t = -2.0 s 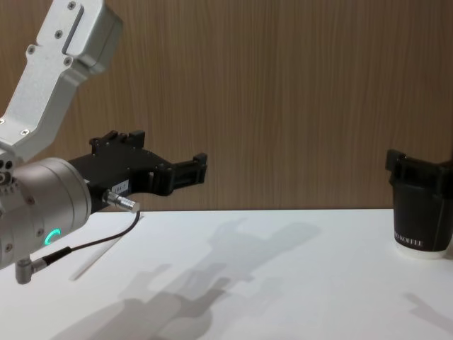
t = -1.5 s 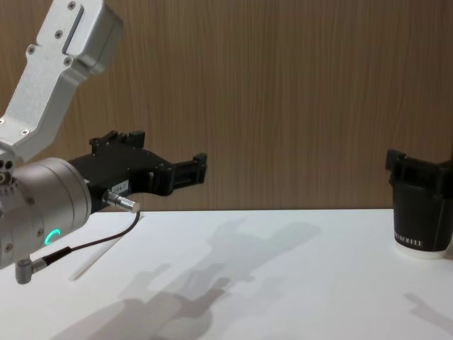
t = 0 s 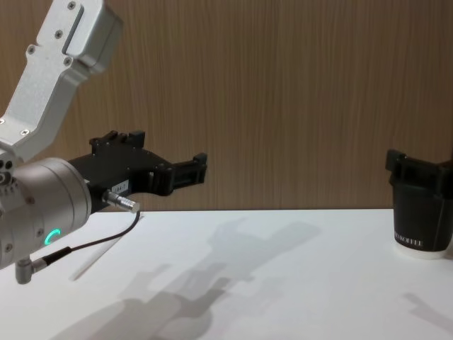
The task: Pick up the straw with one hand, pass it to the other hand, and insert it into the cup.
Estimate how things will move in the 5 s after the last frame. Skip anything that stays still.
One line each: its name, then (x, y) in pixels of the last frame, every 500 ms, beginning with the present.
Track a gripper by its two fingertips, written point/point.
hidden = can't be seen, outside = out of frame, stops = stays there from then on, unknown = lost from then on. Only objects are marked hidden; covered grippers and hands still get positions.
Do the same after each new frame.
left gripper: (139, 137)/(202, 159) (139, 137)/(202, 159) (139, 137)/(202, 159) (139, 137)/(202, 159) (135, 138)/(197, 159) (100, 141)/(168, 155) (60, 153)/(132, 164) (30, 171)/(105, 181) (30, 193)/(105, 198) (35, 216)/(109, 220) (38, 234)/(110, 238)

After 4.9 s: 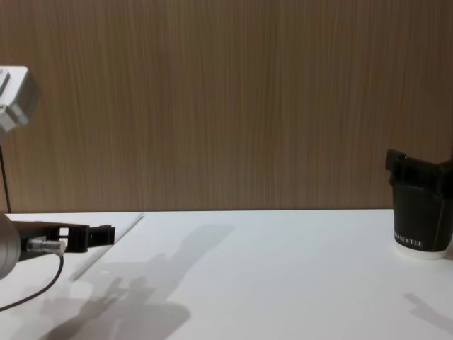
left gripper: (38, 231)/(110, 234) (38, 247)/(110, 250) (40, 254)/(112, 256) (43, 254)/(115, 256) (45, 254)/(117, 256) (47, 257)/(118, 259) (50, 261)/(119, 263) (57, 263)/(115, 265) (67, 264)/(107, 266) (72, 264)/(104, 266) (76, 265)/(101, 266)

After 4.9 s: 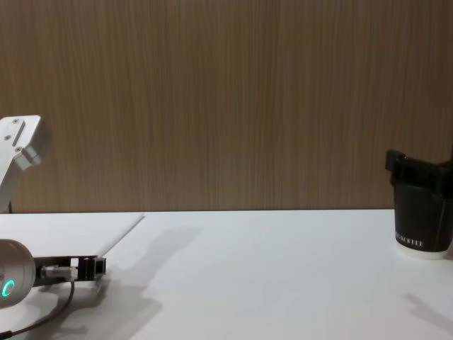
white straw: (107, 248) (107, 248) (107, 247) (107, 245) (108, 242) (118, 216) (136, 164) (162, 109) (191, 75) (219, 59) (240, 48)
left gripper: (75, 265)/(102, 266) (79, 266)/(99, 266) (81, 266)/(97, 267) (83, 266)/(95, 267) (85, 264)/(93, 265) (91, 239)/(99, 240) (101, 188)/(108, 190) (117, 139)/(123, 143) (139, 110)/(144, 113) (162, 96)/(167, 99) (179, 85)/(184, 90)

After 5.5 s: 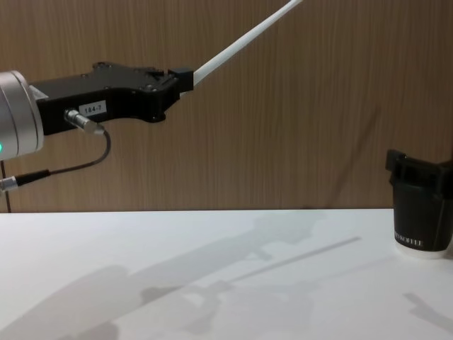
right gripper: (391, 159)/(452, 151) (391, 159)/(452, 151) (379, 148)/(443, 142) (370, 116)/(429, 119) (367, 80)/(417, 102) (365, 38)/(407, 75) (350, 5)/(389, 54) (326, 2)/(361, 44) (304, 0)/(337, 36) (284, 0)/(316, 33) (264, 0)/(296, 33)

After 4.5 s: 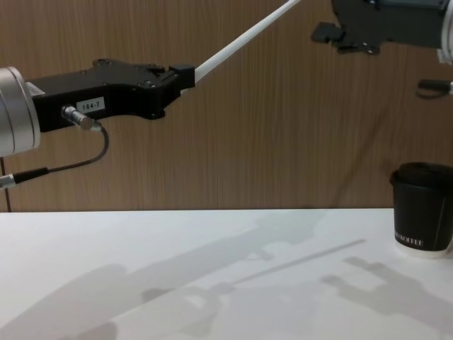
white straw: (250, 34) (250, 34) (250, 34) (250, 34) (250, 34) (251, 35) (254, 39) (255, 40) (256, 48) (261, 62) (282, 71)
left gripper: (188, 72)/(192, 77) (188, 72)/(192, 77) (188, 72)/(192, 77) (188, 72)/(192, 77) (188, 72)/(192, 77) (188, 72)/(192, 77) (188, 72)/(192, 77) (188, 72)/(192, 77) (186, 71)/(197, 79) (179, 68)/(210, 83) (171, 66)/(217, 85)
right gripper: (284, 0)/(316, 33) (264, 0)/(296, 33) (255, 0)/(291, 36) (249, 0)/(289, 43) (252, 1)/(285, 39) (259, 5)/(279, 33) (267, 15)/(274, 25) (269, 18)/(273, 23) (271, 18)/(275, 23) (276, 20)/(280, 23) (291, 23)/(297, 26)

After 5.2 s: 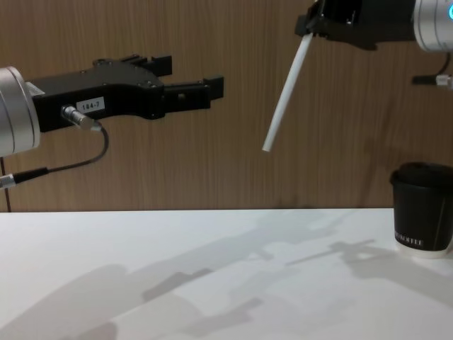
white straw: (292, 74) (337, 74) (369, 67) (387, 64) (401, 67) (415, 72) (421, 76) (422, 78) (421, 80) (421, 81) (422, 84)
right gripper: (298, 25)/(305, 27) (334, 28)/(341, 28) (360, 25)/(368, 24) (378, 24)/(385, 22) (392, 29)/(400, 26) (406, 35)/(414, 32) (412, 42)/(420, 39) (413, 47)/(420, 43) (413, 51)/(420, 47) (413, 55)/(420, 50) (414, 59)/(422, 55)

